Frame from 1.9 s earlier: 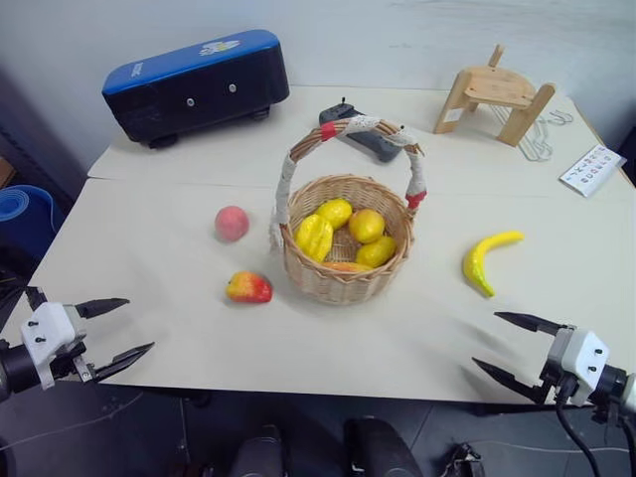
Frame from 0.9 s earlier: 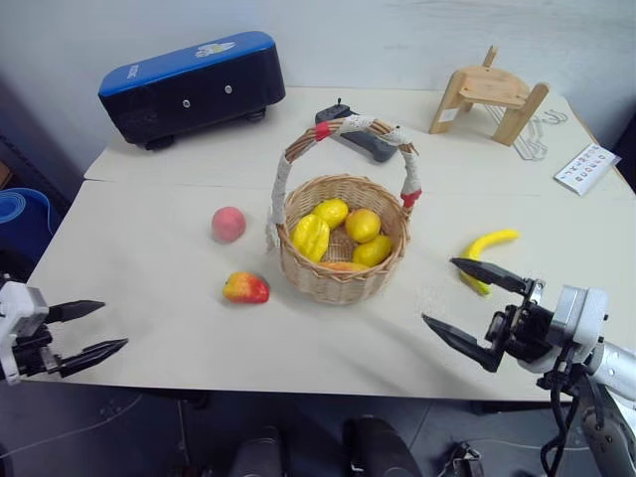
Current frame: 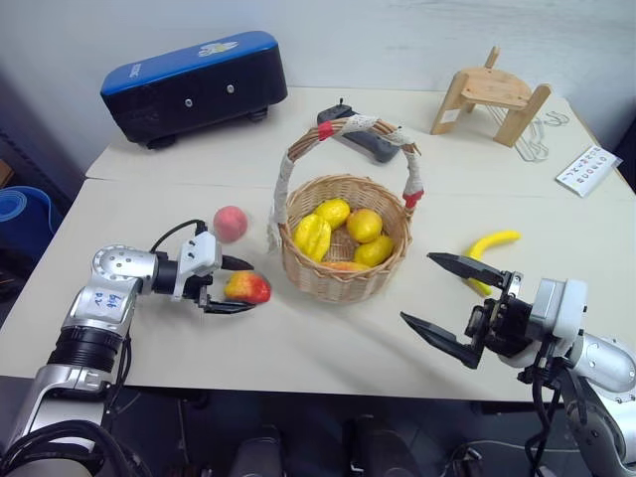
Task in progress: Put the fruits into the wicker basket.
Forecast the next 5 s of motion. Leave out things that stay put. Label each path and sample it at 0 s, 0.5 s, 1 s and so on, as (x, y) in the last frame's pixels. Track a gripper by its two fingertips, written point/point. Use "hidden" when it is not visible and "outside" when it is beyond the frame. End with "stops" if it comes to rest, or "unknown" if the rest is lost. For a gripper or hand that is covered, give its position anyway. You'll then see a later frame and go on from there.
red and yellow mango: (248, 287) (295, 228) (338, 240) (347, 245) stops
pink peach: (232, 224) (232, 224) (232, 224) (232, 224) (234, 223) (238, 223) (244, 222) (285, 228) (348, 229) (346, 246) (346, 249)
left gripper: (254, 267)/(256, 305) (301, 213)/(308, 245) (345, 192)/(366, 231) (227, 217)/(248, 258) (164, 230)/(189, 256) (210, 220)/(228, 243) (246, 213)/(256, 233) (289, 214)/(296, 247) (349, 210)/(356, 250) (335, 202)/(342, 257) (224, 234)/(232, 282)
right gripper: (426, 254)/(399, 312) (459, 239)/(420, 286) (472, 243)/(429, 285) (471, 262)/(433, 305) (469, 262)/(432, 306) (467, 256)/(429, 299) (462, 249)/(423, 293) (474, 257)/(436, 298) (487, 266)/(448, 303) (505, 277)/(462, 310) (554, 311)/(504, 330)

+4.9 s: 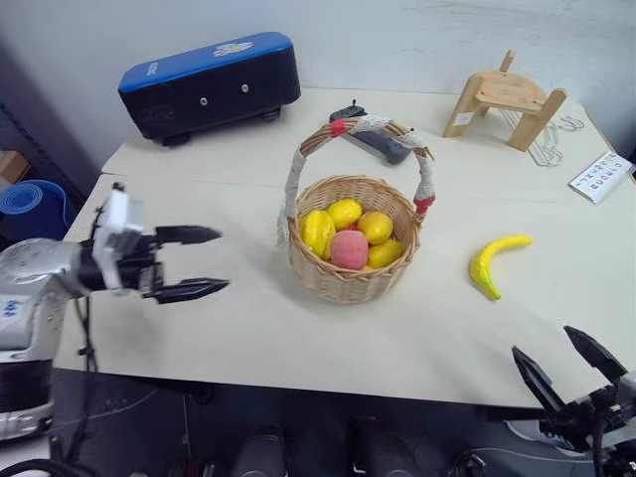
red and yellow mango: (347, 245) (347, 245) (347, 245) (347, 245) hidden (347, 245) (347, 245) (347, 245) (355, 242) (391, 239) (470, 227)
pink peach: (346, 249) (346, 249) (346, 249) (346, 249) (346, 249) (346, 249) (347, 248) (348, 246) (348, 244) (375, 240) (454, 225)
yellow banana: (488, 255) (488, 255) (491, 255) (486, 275) (400, 241) (335, 226) (323, 232) (320, 230) (323, 218) (358, 201) (448, 188)
wicker basket with handle: (350, 229) (350, 229) (350, 229) (350, 229) (350, 229) (350, 229) (350, 229) (350, 229) (357, 228) (395, 224) (472, 213)
left gripper: (223, 235)/(231, 282) (231, 234)/(240, 281) (245, 229)/(255, 279) (256, 228)/(264, 281) (260, 230)/(265, 284) (260, 234)/(267, 286) (257, 233)/(266, 284) (260, 228)/(268, 280) (264, 225)/(272, 278) (272, 223)/(280, 275) (280, 225)/(286, 276)
right gripper: (563, 326)/(513, 346) (519, 251)/(470, 266) (501, 252)/(467, 263) (494, 285)/(473, 298) (416, 263)/(399, 283) (353, 222)/(337, 246) (419, 225)/(403, 256) (425, 194)/(410, 232) (399, 186)/(391, 210) (438, 203)/(432, 211) (525, 205)/(508, 211)

